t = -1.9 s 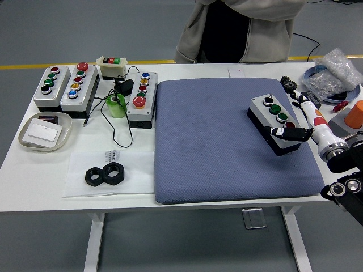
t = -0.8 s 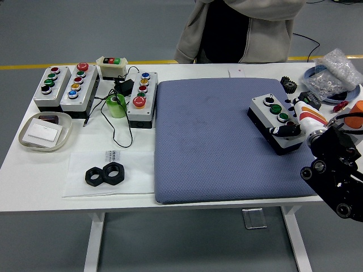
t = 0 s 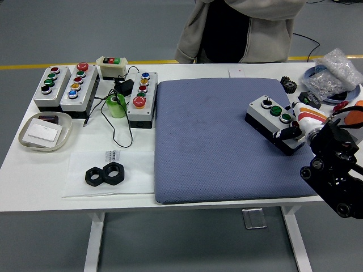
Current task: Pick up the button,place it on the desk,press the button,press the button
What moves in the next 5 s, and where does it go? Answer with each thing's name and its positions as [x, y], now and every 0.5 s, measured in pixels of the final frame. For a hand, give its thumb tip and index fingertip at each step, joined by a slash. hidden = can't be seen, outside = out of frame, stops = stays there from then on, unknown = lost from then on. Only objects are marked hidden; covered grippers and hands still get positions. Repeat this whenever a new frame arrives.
grey four-button control box: [275, 125] [260, 130] [228, 144] [229, 152] [231, 157] [233, 156] stops
five-fingered robot hand: [272, 137]/[285, 108] [260, 142]/[266, 110] [235, 160]/[226, 124] [236, 167]/[223, 132] [238, 171]/[223, 135] [240, 170]/[222, 129] [240, 163]/[224, 117] [254, 148]/[243, 112] [264, 147]/[252, 127] [265, 154]/[254, 142] [266, 156]/[256, 144]

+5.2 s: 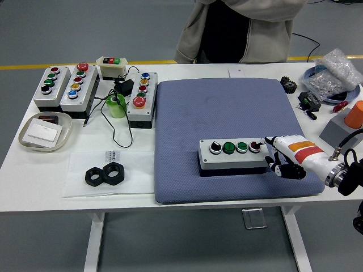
grey four-button control box: [234, 157] [234, 156] [234, 156] [234, 156] [234, 157] [234, 156] [234, 156] [234, 156] [234, 156] [249, 144] [274, 125]
five-fingered robot hand: [266, 158]/[257, 144] [264, 148]/[250, 137] [255, 152]/[242, 141] [253, 155]/[242, 145] [258, 151]/[245, 139] [277, 117]/[275, 94] [311, 92]/[324, 64] [338, 86]/[350, 71] [335, 95]/[347, 80] [333, 98]/[344, 84] [332, 98]/[343, 84]
human hand: outside outside outside outside outside outside outside outside outside [272, 135]/[263, 150] [286, 112]/[286, 135]

